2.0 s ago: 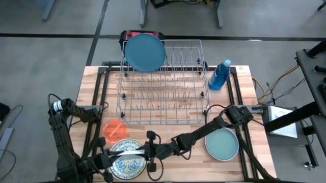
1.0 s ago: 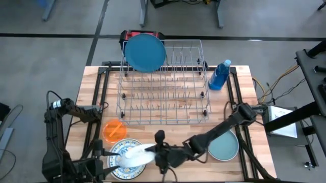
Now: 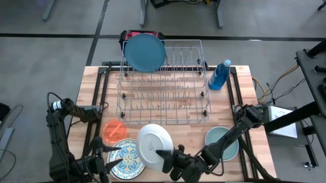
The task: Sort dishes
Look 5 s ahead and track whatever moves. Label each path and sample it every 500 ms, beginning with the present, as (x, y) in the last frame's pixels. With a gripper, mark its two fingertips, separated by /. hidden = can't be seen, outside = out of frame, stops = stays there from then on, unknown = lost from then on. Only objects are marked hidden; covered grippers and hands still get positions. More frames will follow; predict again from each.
gray speckled plate: (155, 147) (150, 150) (155, 161) (185, 169) (197, 164) (165, 108) (161, 59) (148, 54) (142, 59) (140, 59) (140, 56)
robot's left gripper: (122, 148)/(123, 158) (122, 146)/(124, 156) (122, 146)/(124, 155) (121, 145)/(123, 154) (121, 144)/(123, 153) (121, 144)/(124, 152) (120, 138)/(124, 146) (120, 114)/(124, 121) (115, 103)/(119, 110) (114, 101)/(118, 107) (114, 101)/(117, 107)
robot's right gripper: (157, 150)/(156, 150) (152, 149)/(152, 149) (155, 161)/(154, 161) (183, 170)/(182, 170) (196, 158)/(195, 158) (167, 103)/(166, 102) (168, 52)/(168, 51) (155, 52)/(155, 51) (148, 58)/(148, 57) (146, 62)/(145, 61) (146, 52)/(146, 51)

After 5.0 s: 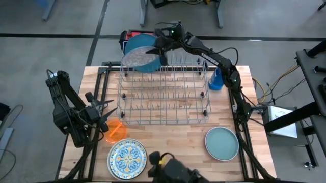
gray speckled plate: (140, 56) (157, 42) (177, 45) (182, 52) (182, 55) (181, 56) (181, 57) stops
robot's right gripper: (146, 52)/(146, 51) (164, 37)/(165, 36) (188, 43)/(189, 43) (185, 51)/(186, 50) (185, 56)/(186, 56) (185, 56)/(186, 55) (183, 57)/(184, 57) stops

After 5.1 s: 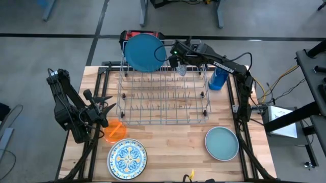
gray speckled plate: (180, 59) (179, 62) (179, 63) (178, 64) (177, 65) (177, 66) (176, 66) stops
robot's right gripper: (183, 58)/(184, 58) (182, 61)/(182, 60) (181, 63)/(181, 62) (179, 65)/(180, 65) (178, 65)/(179, 65) (177, 66)/(179, 66) (175, 67)/(179, 66) (174, 68)/(180, 66) (174, 70)/(182, 67) (174, 64)/(182, 62) (176, 56)/(185, 53)

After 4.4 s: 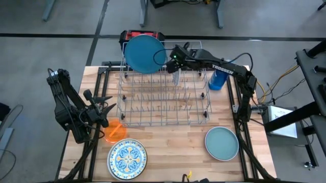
robot's left gripper: (113, 97)/(116, 103) (113, 97)/(116, 103) (118, 113)/(120, 120) (122, 145)/(121, 151) (120, 158)/(119, 164) (119, 162)/(119, 168) (123, 160)/(122, 166) (125, 158)/(125, 164) (126, 157)/(126, 163) stops
robot's right gripper: (174, 66)/(182, 64) (176, 57)/(184, 55) (173, 72)/(178, 66) (164, 137)/(164, 131) (159, 151)/(159, 151) (155, 154)/(155, 154) (151, 150)/(151, 150) (150, 152)/(152, 148) (144, 150)/(147, 145) (144, 147)/(146, 144) (145, 144)/(145, 144)

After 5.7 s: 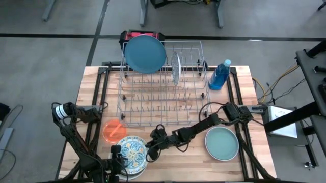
robot's left gripper: (127, 160)/(127, 166) (127, 161)/(126, 166) (127, 161)/(126, 167) (129, 159)/(129, 164) (133, 155)/(133, 161) (131, 155)/(132, 161) (129, 153)/(130, 159) (118, 144)/(122, 151) (117, 142)/(122, 150) (121, 147)/(124, 154) (122, 147)/(123, 148)
robot's right gripper: (146, 146)/(146, 146) (146, 146)/(147, 146) (147, 148)/(147, 147) (146, 151)/(148, 147) (146, 150)/(148, 147) (145, 146)/(145, 146) (144, 145)/(144, 145) (142, 144)/(142, 144) (141, 143)/(141, 143) stops

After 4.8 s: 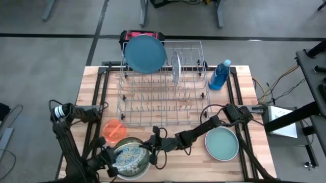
blue and yellow patterned plate: (128, 158) (128, 155) (129, 150) (130, 151) (130, 150) (130, 153) (132, 154) (142, 162) (181, 182) (188, 182) (162, 116)
robot's left gripper: (122, 148)/(123, 150) (123, 148)/(123, 149) (125, 149)/(125, 150) (127, 150)/(127, 151) (127, 151)/(128, 152) (125, 152)/(126, 158) (120, 154)/(121, 163) (116, 157)/(116, 166) (117, 157)/(118, 166) (118, 152)/(120, 160) (115, 128)/(118, 137)
robot's right gripper: (139, 143)/(139, 143) (138, 145)/(138, 143) (138, 150)/(138, 144) (137, 150)/(136, 145) (137, 147)/(137, 146) (137, 149)/(137, 149) (139, 148)/(139, 148) (152, 166)/(152, 166) (181, 181)/(181, 181) (186, 177)/(185, 177) (172, 109)/(172, 109)

